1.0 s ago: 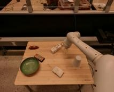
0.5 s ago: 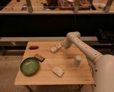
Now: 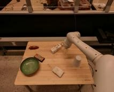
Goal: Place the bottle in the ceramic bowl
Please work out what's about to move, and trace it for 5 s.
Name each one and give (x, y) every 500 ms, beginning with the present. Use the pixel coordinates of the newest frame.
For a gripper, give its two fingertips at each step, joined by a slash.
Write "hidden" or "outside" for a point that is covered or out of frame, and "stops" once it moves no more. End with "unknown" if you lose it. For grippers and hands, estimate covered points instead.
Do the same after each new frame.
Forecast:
clear bottle with white label: (56, 48) (56, 48) (56, 48) (56, 48) (54, 49) (52, 51) (51, 52) (51, 52) (51, 52) (50, 51) (48, 49)
robot's right gripper: (64, 53)/(61, 44) (64, 53)/(61, 44) (61, 51)/(59, 43) (60, 52)/(58, 44) (59, 51)/(57, 45) (58, 51)/(57, 46) (59, 52)/(56, 43) (55, 52)/(51, 44) (52, 54)/(47, 47) (50, 54)/(47, 49) (48, 49)/(47, 48)

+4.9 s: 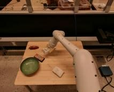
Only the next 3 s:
clear bottle with white label: (48, 49) (45, 49) (39, 50) (34, 54) (31, 59) (28, 62) (28, 61)
robot's right gripper: (48, 50)/(47, 49) (45, 48)/(44, 46) (38, 49)/(37, 47) (35, 54)/(33, 52) (32, 60)/(28, 57) (31, 63)/(23, 58) (32, 64)/(23, 57)

